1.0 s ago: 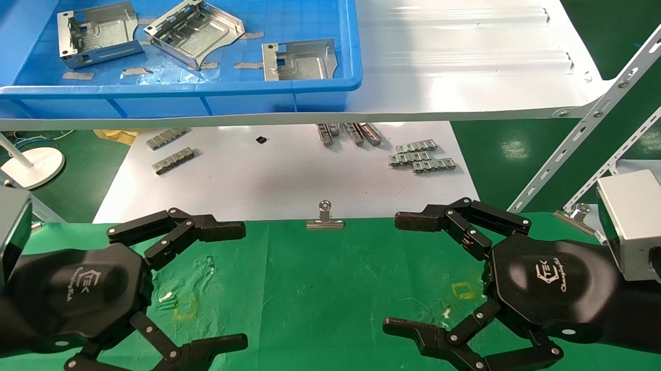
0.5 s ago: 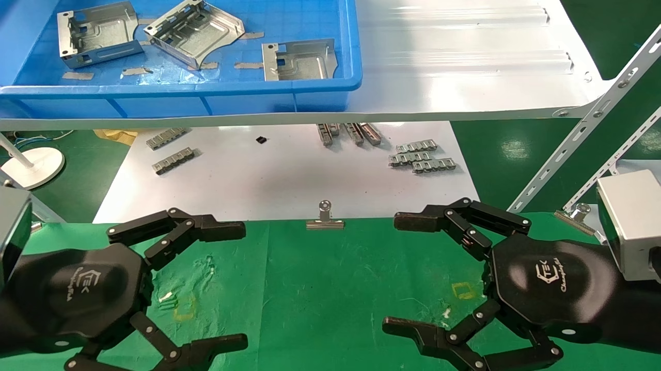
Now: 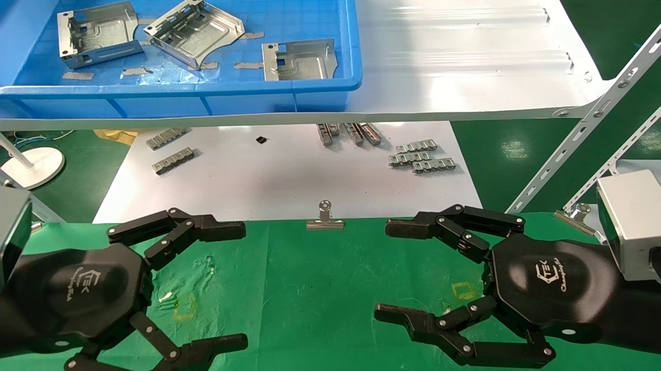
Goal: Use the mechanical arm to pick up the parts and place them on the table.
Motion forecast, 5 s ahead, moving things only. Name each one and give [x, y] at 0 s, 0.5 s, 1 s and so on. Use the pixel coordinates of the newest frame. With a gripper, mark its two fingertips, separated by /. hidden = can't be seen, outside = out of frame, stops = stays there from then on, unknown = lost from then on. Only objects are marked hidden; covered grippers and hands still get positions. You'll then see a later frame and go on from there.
silver sheet-metal bracket: [194, 33] [194, 33] [194, 33] [194, 33] [194, 33] [194, 33] [194, 33] [195, 33] [200, 39] [213, 53] [226, 68]
robot's left gripper: [244, 328]/[242, 235] [244, 328]/[242, 235] [244, 314]/[240, 225] [231, 83]/[207, 32] outside [198, 11]/outside [193, 22]/[157, 1] [190, 18]/[167, 3] [186, 9]/[179, 4] outside outside
robot's right gripper: [384, 317]/[388, 228] [375, 293]/[378, 245] [372, 274]/[373, 261] stops

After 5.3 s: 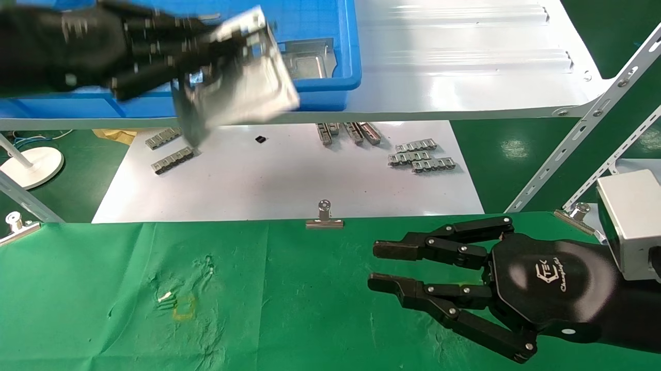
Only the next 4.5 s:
silver sheet-metal bracket: [233, 76] [181, 281] [158, 339] [166, 322] [171, 309] stops
robot's left gripper: [214, 28]/[210, 18] [192, 229]/[191, 219] [174, 295]/[175, 287] [177, 284]/[178, 277] [182, 274]/[182, 259] [190, 263]/[184, 229] [192, 265]/[182, 218] [211, 268]/[201, 214] [226, 275]/[218, 213] [237, 294]/[231, 219]
robot's right gripper: [372, 277]/[373, 258] [376, 299]/[380, 240] [386, 321]/[390, 226] [391, 328]/[394, 222] stops

